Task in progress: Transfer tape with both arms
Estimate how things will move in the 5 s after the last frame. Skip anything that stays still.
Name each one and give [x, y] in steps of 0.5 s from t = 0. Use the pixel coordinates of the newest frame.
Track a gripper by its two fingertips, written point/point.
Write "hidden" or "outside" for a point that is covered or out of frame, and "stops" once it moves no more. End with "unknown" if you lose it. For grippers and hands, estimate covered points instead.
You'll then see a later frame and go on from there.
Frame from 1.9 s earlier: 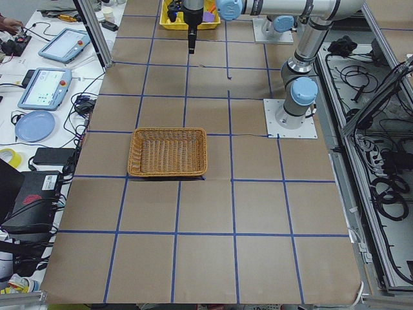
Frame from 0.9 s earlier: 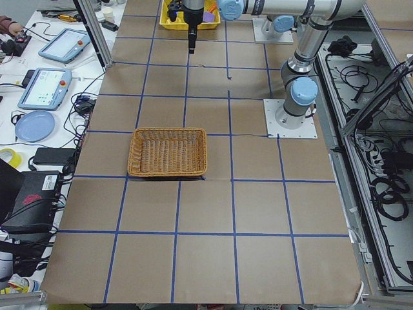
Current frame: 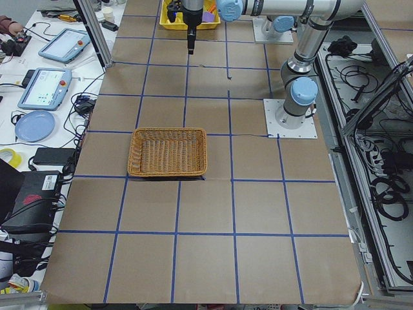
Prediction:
robot's right gripper: outside outside outside outside outside outside [197, 8]/[197, 0] [199, 13]/[199, 7] [199, 11]/[199, 9] outside [182, 4]/[181, 2]

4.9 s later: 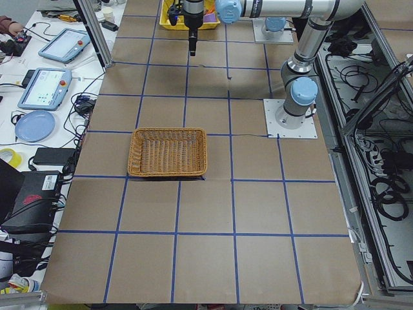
yellow tape roll: hidden hidden [178, 56] [181, 62] stops
robot's left gripper: [193, 56]/[194, 43] [193, 56]/[193, 43] [193, 57]/[193, 43] [193, 57]/[193, 43] [193, 57]/[193, 43] [193, 56]/[194, 43] [194, 53]/[194, 39] [198, 57]/[198, 44] [198, 66]/[198, 53] [194, 69]/[194, 56] [188, 71]/[187, 58]
robot's right gripper: [184, 1]/outside [174, 23]/[174, 21] [176, 48]/[176, 46] [180, 59]/[180, 57] [181, 59]/[180, 54] [180, 38]/[179, 30] [186, 9]/[187, 1] outside stops

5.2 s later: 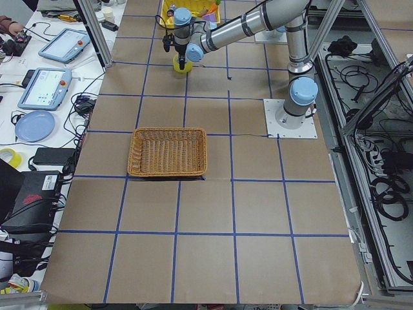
yellow tape roll: [183, 63] [183, 63] [184, 65] [184, 66] [181, 67] [177, 81] [174, 102] [176, 122] [178, 143] [179, 150] [179, 150]
robot's left gripper: [182, 70]/[182, 57] [179, 75]/[179, 63] [185, 80]/[184, 69] [186, 76]/[186, 72] [184, 75]/[184, 72] [175, 85]/[175, 82] [174, 114]/[174, 110] [171, 141]/[172, 137] [177, 157]/[178, 153] [171, 163]/[173, 149] [162, 125]/[163, 110]

